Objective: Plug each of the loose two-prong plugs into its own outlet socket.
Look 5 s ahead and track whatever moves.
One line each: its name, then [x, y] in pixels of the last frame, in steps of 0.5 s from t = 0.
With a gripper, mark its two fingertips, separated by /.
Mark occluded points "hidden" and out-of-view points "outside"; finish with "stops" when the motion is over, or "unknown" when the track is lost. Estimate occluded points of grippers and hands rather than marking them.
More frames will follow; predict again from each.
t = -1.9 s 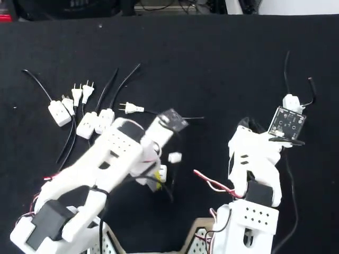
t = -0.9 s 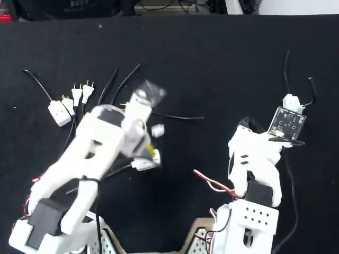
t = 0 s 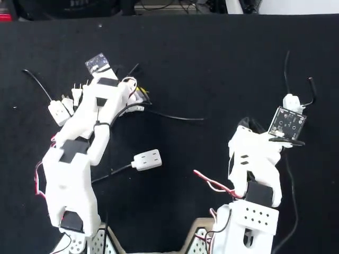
white two-prong plug with black cord: [132, 107] [131, 108] [131, 105] [141, 112] [165, 131] [187, 143] [184, 144] hidden hidden hidden [184, 139]
left gripper: [145, 93]/[131, 110] [135, 102]/[128, 111] [133, 100]/[127, 107] [144, 106]/[137, 113] [169, 124]/[161, 130] [192, 137]/[183, 142] [154, 109]/[129, 126] [120, 122]/[96, 142] [112, 127]/[90, 148] stops
right gripper: [245, 120]/[252, 119] [245, 120]/[252, 119] [240, 118]/[248, 118] [236, 119]/[244, 119] [241, 133]/[250, 133] [255, 161]/[266, 160] [218, 162]/[234, 156] [182, 157]/[201, 148] [176, 153]/[195, 145] [177, 151]/[195, 143] [182, 144]/[192, 139]

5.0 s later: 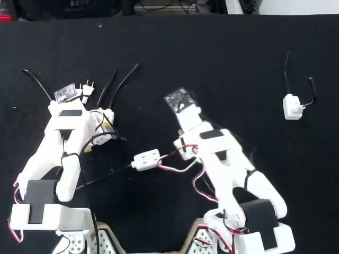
white two-prong plug with black cord: [184, 139] [185, 143] [185, 146] [180, 145] [174, 142] hidden [144, 148] hidden [145, 144] stops
left gripper: [110, 129]/[88, 150] [110, 129]/[88, 150] [110, 129]/[88, 150] [110, 128]/[88, 149] [112, 128]/[89, 145] [116, 131]/[92, 138] [131, 135]/[103, 137] [136, 136]/[106, 137] [137, 134]/[106, 136] stops
right gripper: [182, 144]/[192, 139] [182, 148]/[191, 143] [181, 151]/[191, 146] [177, 149]/[186, 144] [163, 149]/[171, 143] [142, 154]/[150, 148] [141, 153]/[149, 147] [141, 152]/[149, 145] [142, 150]/[150, 143] stops

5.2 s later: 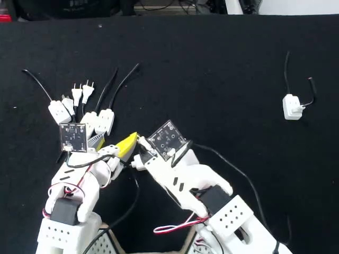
white two-prong plug with black cord: [144, 143] [154, 144] hidden [165, 151] [157, 151] [157, 151] [157, 152] [158, 154] [155, 155] stops
left gripper: [137, 132]/[105, 135] [129, 132]/[97, 135] [123, 132]/[93, 137] [119, 136]/[89, 141] stops
right gripper: [142, 149]/[150, 141] [151, 149]/[159, 142] [159, 149]/[168, 142] [161, 150]/[170, 146] [153, 149]/[162, 145] [152, 148]/[161, 145] [152, 149]/[161, 145] [153, 151]/[162, 147] [151, 151]/[160, 148] [148, 152]/[157, 148] [150, 150]/[159, 147]

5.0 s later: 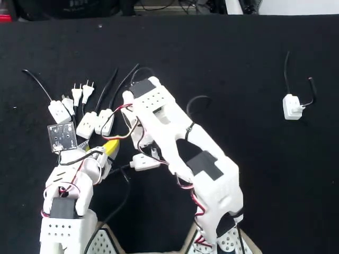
white outlet socket with black cord: [145, 161] [145, 160] [149, 161] [149, 161] [149, 161] [160, 152] [211, 107] [251, 97] [261, 97] [265, 100] [268, 104]
left gripper: [119, 139]/[89, 141] [119, 138]/[89, 141] [119, 136]/[89, 141] [83, 132]/[66, 139] [54, 130]/[48, 137] [56, 129]/[49, 137] stops
right gripper: [150, 150]/[159, 147] [149, 151]/[158, 147] [153, 151]/[162, 147] [153, 155]/[160, 149] [154, 158]/[158, 150] [164, 151]/[169, 144] [213, 111]/[221, 106] [253, 101]/[262, 98] [262, 100]/[271, 98] [266, 103]/[275, 101] [268, 106]/[277, 105]

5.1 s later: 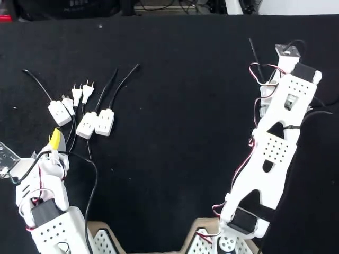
left gripper: [57, 128]/[50, 136] [57, 128]/[50, 136] [57, 128]/[50, 136] [57, 128]/[50, 136] [57, 128]/[50, 136] [55, 125]/[41, 135] [49, 117]/[19, 133] [56, 122]/[27, 131] [76, 123]/[50, 127] [98, 121]/[74, 123] [117, 120]/[94, 120]
right gripper: [268, 107]/[278, 106] [269, 106]/[283, 106] [270, 89]/[288, 91] [251, 85]/[270, 84] [213, 115]/[232, 109] [180, 134]/[198, 127] [167, 140]/[183, 132] [165, 141]/[181, 133] stops

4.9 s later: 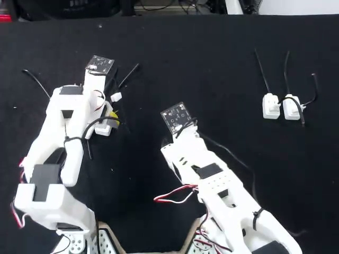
white outlet socket with black cord: [105, 122] [106, 127] [105, 133] [95, 151] [97, 173] [99, 174] [130, 182] [131, 182] [136, 180] [148, 175] [153, 173]
left gripper: [117, 120]/[94, 120] [118, 124]/[97, 123] [117, 129]/[97, 128] [107, 141]/[87, 141] [100, 151]/[80, 158] [91, 167]/[74, 170] [126, 183]/[111, 185] [122, 179]/[107, 181] [124, 173]/[109, 176] [136, 164]/[121, 168] [135, 164]/[120, 167]
right gripper: [165, 141]/[181, 133] [165, 141]/[181, 133] [167, 140]/[183, 133] [178, 136]/[194, 129] [181, 135]/[197, 129] [181, 135]/[197, 129] [181, 136]/[198, 130] [181, 136]/[198, 130] [185, 135]/[202, 130] [194, 134]/[211, 129] [198, 133]/[215, 129]

